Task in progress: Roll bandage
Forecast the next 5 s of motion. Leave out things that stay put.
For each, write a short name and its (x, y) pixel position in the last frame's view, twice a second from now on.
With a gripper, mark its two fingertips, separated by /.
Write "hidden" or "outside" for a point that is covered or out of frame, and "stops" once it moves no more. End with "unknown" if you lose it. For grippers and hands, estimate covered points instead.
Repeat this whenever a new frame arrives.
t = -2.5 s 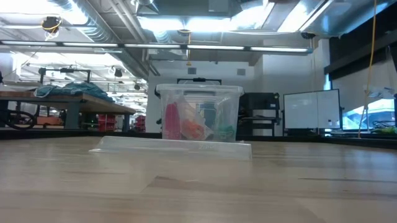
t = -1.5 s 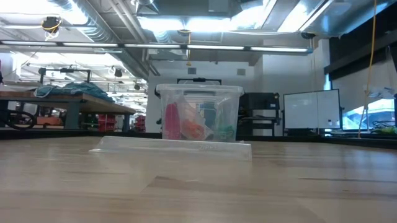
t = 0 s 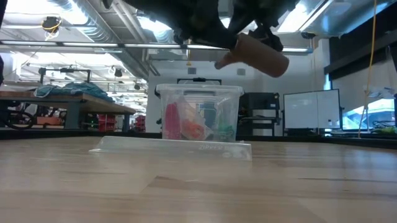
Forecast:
brown elastic bandage: (257, 56) (256, 57) (257, 55) (263, 45) (269, 36) hidden hidden hidden hidden hidden hidden
robot's left gripper: (236, 45)/(236, 45) (236, 46)/(236, 46) (236, 46)/(236, 46) (247, 27)/(247, 27) outside outside outside outside outside outside outside
robot's right gripper: (222, 43)/(232, 55) (216, 36)/(227, 52) (221, 45)/(232, 59) (234, 21)/(242, 36) (270, 3)/(272, 19) outside/(292, 11) outside outside/(252, 1) outside outside outside

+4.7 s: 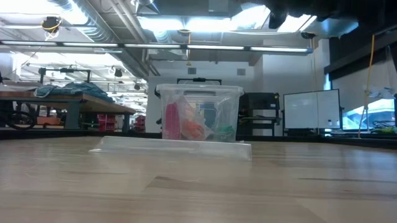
clear zipper bag: (174, 148) (174, 148) (174, 148) (174, 148) (174, 148) (174, 148) (174, 148) (174, 148) (174, 148) (167, 148) (160, 147)
robot's right gripper: outside outside outside outside outside outside outside outside outside outside/(230, 5) outside

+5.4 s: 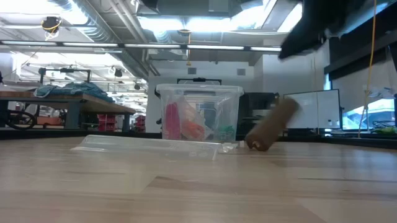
brown elastic bandage: (272, 125) (294, 139) (294, 139) (294, 139) (298, 138) (304, 138) stops
clear zipper bag: (154, 147) (154, 147) (154, 147) (154, 147) (154, 147) (154, 147) (154, 147) (154, 147) (158, 145) (172, 136) (197, 110)
robot's left gripper: outside (209, 30)/(210, 30) (208, 44)/(213, 43) (207, 47)/(211, 46) (206, 49)/(210, 49) (204, 52)/(208, 52) (201, 58)/(204, 58) (186, 112)/(191, 114) (185, 147)/(186, 149) (184, 139)/(184, 140) (199, 63)/(199, 63)
robot's right gripper: (281, 48)/(279, 58) (286, 92)/(285, 93) (281, 93)/(280, 91) (294, 128)/(283, 123) (306, 158)/(288, 148) (309, 127)/(302, 123) (303, 115)/(296, 110) (247, 96)/(250, 101) (248, 112)/(250, 114) (252, 115)/(254, 116) (250, 79)/(250, 89)

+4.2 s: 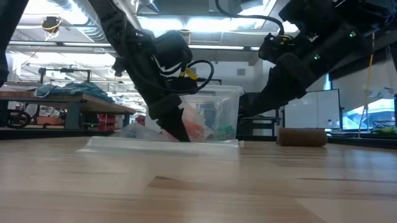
clear zipper bag: (161, 144) (181, 128) (204, 103) (211, 99) (211, 100) (212, 101) (212, 99) (210, 96) (204, 92) stops
robot's left gripper: (184, 149)/(184, 149) (196, 101)/(196, 101) (199, 58)/(199, 58) (204, 53)/(204, 53) (205, 52)/(205, 52) (211, 42)/(211, 42) (199, 57)/(201, 57) (230, 18)/(235, 9) (243, 40)/(247, 34) (245, 28)/(248, 23) (246, 37)/(249, 34)
robot's right gripper: (248, 112)/(250, 114) (260, 105)/(262, 108) (244, 59)/(242, 75) (236, 44)/(235, 60) (236, 56)/(236, 57) (238, 63)/(238, 64) (238, 64)/(238, 64) (234, 51)/(234, 51) stops

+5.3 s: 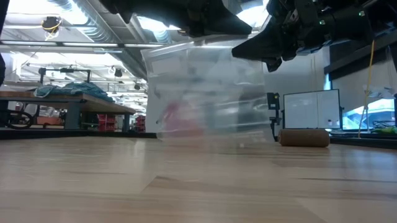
clear zipper bag: (207, 90) (210, 90) (210, 90) (210, 90) (224, 91) (249, 90) (274, 86) (279, 86) (275, 88) (264, 95) (258, 96)
robot's left gripper: (247, 35)/(250, 32) (248, 35)/(248, 34) (248, 34)/(248, 34) (248, 33)/(249, 32) (248, 34)/(248, 34) (241, 48)/(242, 48) (221, 81)/(221, 82) (208, 95)/(208, 95) (206, 73)/(205, 75) (214, 50)/(214, 50) (224, 66)/(225, 66)
robot's right gripper: (233, 53)/(233, 53) (233, 52)/(233, 53) (250, 35)/(248, 43) (250, 40)/(248, 47) (249, 42)/(249, 42) (261, 37)/(261, 37) (278, 25)/(278, 25) (280, 26)/(280, 26) (281, 29)/(281, 29) (267, 44)/(267, 44) (265, 44)/(265, 44)

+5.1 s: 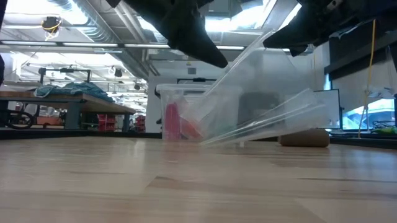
robot's left gripper: (224, 66)/(225, 66) (225, 66)/(226, 65) (224, 72)/(225, 70) (224, 78)/(225, 77) (224, 73)/(225, 71) (226, 71)/(226, 70) (226, 70)/(227, 68) (228, 69)/(229, 67) (229, 67)/(231, 65) (227, 73)/(228, 73) (226, 70)/(228, 70)

